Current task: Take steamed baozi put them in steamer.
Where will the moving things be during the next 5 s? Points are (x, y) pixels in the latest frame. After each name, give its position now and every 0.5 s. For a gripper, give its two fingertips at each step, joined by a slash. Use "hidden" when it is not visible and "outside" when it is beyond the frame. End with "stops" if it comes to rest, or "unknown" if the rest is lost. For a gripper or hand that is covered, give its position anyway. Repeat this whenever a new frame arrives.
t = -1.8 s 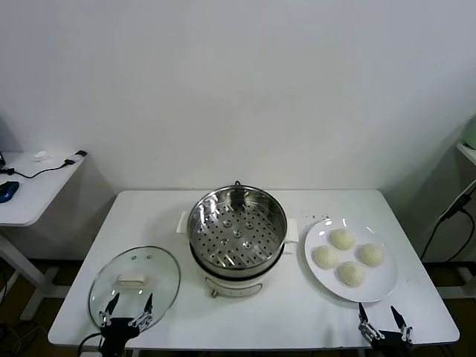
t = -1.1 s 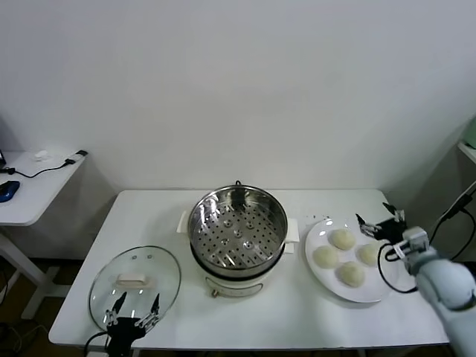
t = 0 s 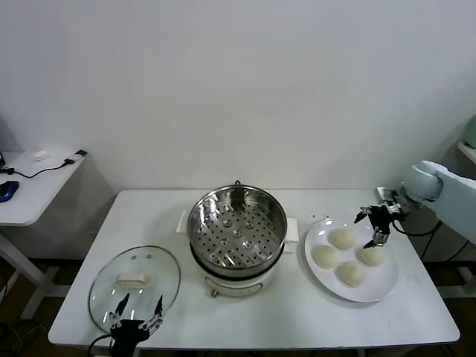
white baozi: (342, 239) (341, 238) (339, 238) (339, 233) (316, 189) (258, 200) (241, 210) (239, 211) stops
robot's left gripper: (128, 295)/(160, 296) (128, 297)/(160, 298) (129, 299)/(161, 300) (129, 300)/(161, 301) (131, 296)/(163, 297) (140, 295)/(172, 297) (144, 296)/(175, 299) (143, 297)/(175, 300) (143, 297)/(175, 299) (144, 296)/(176, 298) (142, 290)/(174, 292)
robot's right gripper: (357, 223)/(364, 247) (346, 225)/(352, 248) (343, 227)/(347, 248) (341, 228)/(344, 241) (302, 169)/(310, 183) (238, 199)/(255, 206) (233, 205)/(249, 208) (231, 206)/(247, 209) (224, 206)/(250, 210) (243, 177)/(269, 192) (320, 196)/(336, 222)

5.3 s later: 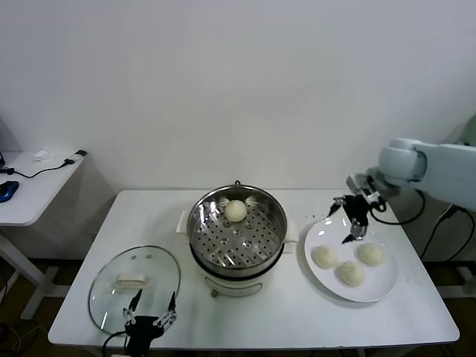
white baozi: (325, 257) (325, 257) (325, 257) (323, 255) (321, 238) (293, 189) (236, 212) (217, 226) stops
robot's right gripper: (337, 223)/(346, 250) (341, 239)/(344, 266) (331, 241)/(333, 266) (326, 245)/(328, 264) (328, 224)/(331, 241) (281, 183)/(284, 201) (232, 208)/(234, 227) (222, 217)/(222, 235) (216, 217)/(216, 236) (229, 194)/(233, 220) (321, 194)/(333, 221)

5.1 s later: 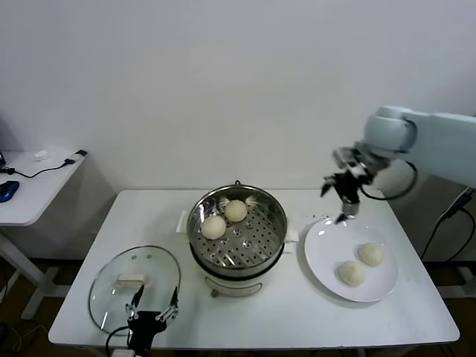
white baozi: (351, 274) (351, 274) (351, 274) (351, 274) (350, 271) (318, 257) (277, 240) (243, 232) (236, 253) (234, 256) (234, 257)
robot's right gripper: (336, 205)/(349, 232) (360, 245)/(370, 273) (361, 255)/(368, 283) (355, 260)/(360, 286) (353, 261)/(357, 282) (345, 215)/(352, 234) (270, 188)/(288, 204) (230, 232)/(253, 238) (224, 253)/(247, 256) (218, 251)/(248, 256) (250, 196)/(279, 209)

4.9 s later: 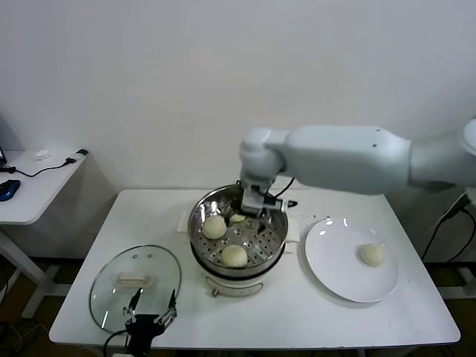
white baozi: (371, 254) (371, 254) (371, 254) (371, 254) (371, 254) (367, 249) (349, 224) (293, 197) (269, 219) (264, 229) (262, 232)
robot's right gripper: (236, 212)/(266, 223) (329, 185)/(350, 207) (377, 225)/(388, 251) (380, 238)/(386, 264) (374, 241)/(378, 264) (372, 241)/(375, 260) (352, 207)/(355, 226) (287, 189)/(292, 210) (272, 210)/(277, 230) (266, 221)/(271, 241) (261, 201)/(269, 226)

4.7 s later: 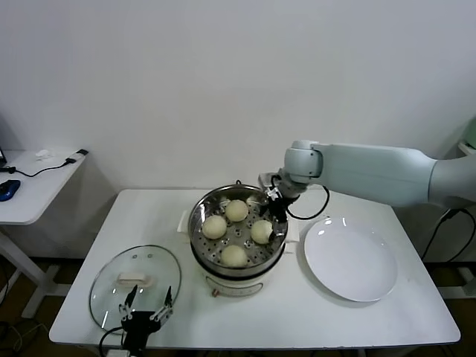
glass lid with white handle: (135, 290) (135, 290) (135, 290) (135, 290) (135, 290) (135, 290) (135, 290) (135, 290) (135, 290) (135, 289) (129, 280)
robot's left gripper: (136, 286)/(168, 287) (134, 286)/(166, 286) (119, 275)/(153, 273) (111, 260)/(147, 261) (96, 255)/(134, 259) (103, 272)/(125, 285) (119, 275)/(129, 289) (121, 268)/(130, 283) (123, 266)/(129, 277) (124, 272)/(125, 274) (117, 264)/(118, 265)
robot's right gripper: (264, 214)/(272, 239) (255, 183)/(259, 209) (301, 122)/(285, 144) (358, 151)/(332, 162) (385, 243)/(356, 244) (387, 270)/(357, 267) (389, 281)/(358, 277) (391, 283)/(359, 279) (388, 285)/(357, 282) stops

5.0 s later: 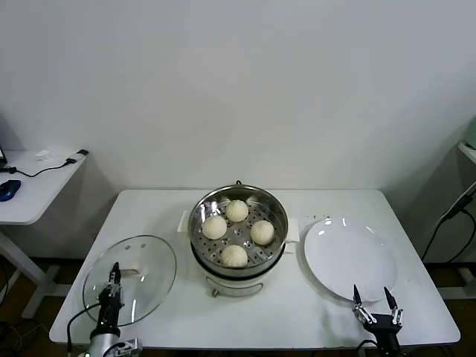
glass lid with white handle: (129, 280) (118, 250) (136, 219) (189, 216) (243, 223) (248, 227) (242, 228) stops
robot's left gripper: (117, 264)/(118, 265) (102, 235)/(104, 236) (117, 199)/(118, 201) (171, 191)/(171, 193) (225, 197)/(225, 199) (234, 200)/(235, 202) (231, 202)/(231, 203) (230, 204)/(231, 206) (232, 208)/(232, 210) (235, 206)/(236, 213) (234, 199)/(242, 219)
robot's right gripper: (385, 287)/(355, 284) (386, 287)/(355, 283) (385, 286)/(354, 283) (385, 281)/(353, 279) (388, 283)/(355, 281) (394, 284)/(361, 281) (397, 285)/(364, 281) (397, 283)/(364, 280) (397, 284)/(363, 280) (397, 281)/(363, 278) (394, 280)/(361, 278)

